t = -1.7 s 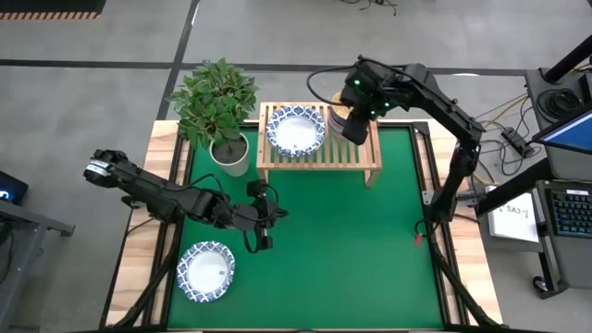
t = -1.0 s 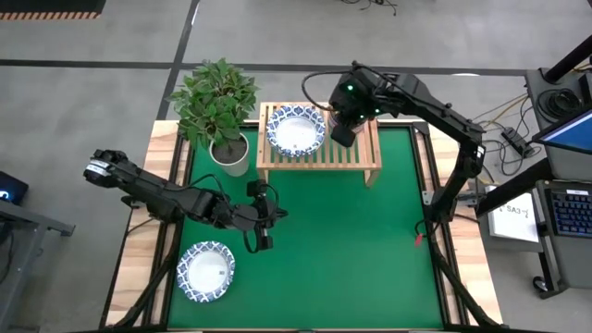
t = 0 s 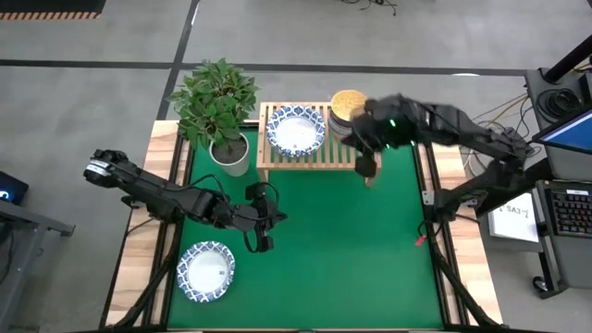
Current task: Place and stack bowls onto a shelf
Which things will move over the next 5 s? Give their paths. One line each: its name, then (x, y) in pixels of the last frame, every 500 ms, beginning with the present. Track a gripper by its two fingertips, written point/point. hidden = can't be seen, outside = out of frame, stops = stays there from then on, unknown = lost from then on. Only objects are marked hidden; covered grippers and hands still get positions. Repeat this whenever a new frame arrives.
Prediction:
blue and white shallow bowl: (205, 271) (205, 271) (205, 271) (205, 271) (205, 271) (205, 271) (230, 269) (273, 213) (306, 165) (302, 148) (298, 132)
robot's left gripper: (286, 217)/(286, 217) (260, 260)/(260, 260) (224, 291)/(224, 291) (227, 296)/(228, 296) (217, 286)/(225, 292) (222, 287)/(226, 291) (234, 295)/(234, 295) (277, 243)/(277, 243) (290, 179)/(290, 179) (280, 137)/(280, 137) (285, 137)/(286, 143)
robot's right gripper: (341, 139)/(341, 139) (342, 191)/(342, 190) (339, 198)/(339, 197) (339, 198)/(339, 197) (339, 198)/(339, 198) (339, 198)/(339, 198) (342, 201)/(342, 200) (345, 204)/(345, 204) (350, 203)/(350, 203) stops

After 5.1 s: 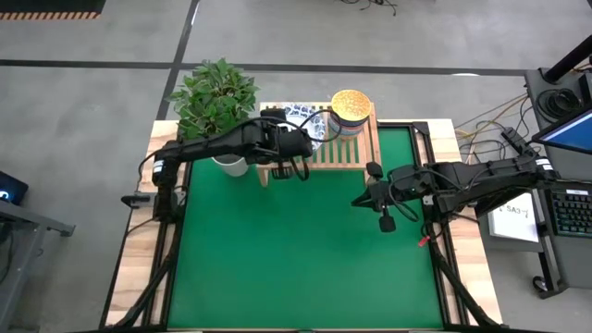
robot's left gripper: (285, 138)/(286, 144) (284, 150)/(286, 161) (281, 182)/(282, 193) (266, 210)/(267, 219) (246, 203)/(246, 206) (238, 202)/(238, 204) (235, 201)/(235, 203) (230, 196)/(230, 198) stops
robot's right gripper: (351, 204)/(351, 204) (350, 206)/(350, 206) (358, 206)/(358, 206) (370, 204)/(370, 204) (379, 201)/(378, 201) (384, 201)/(384, 201) (384, 201)/(384, 201) (385, 193)/(385, 193) (379, 199)/(379, 199) (375, 204)/(375, 204) (373, 204)/(373, 204)

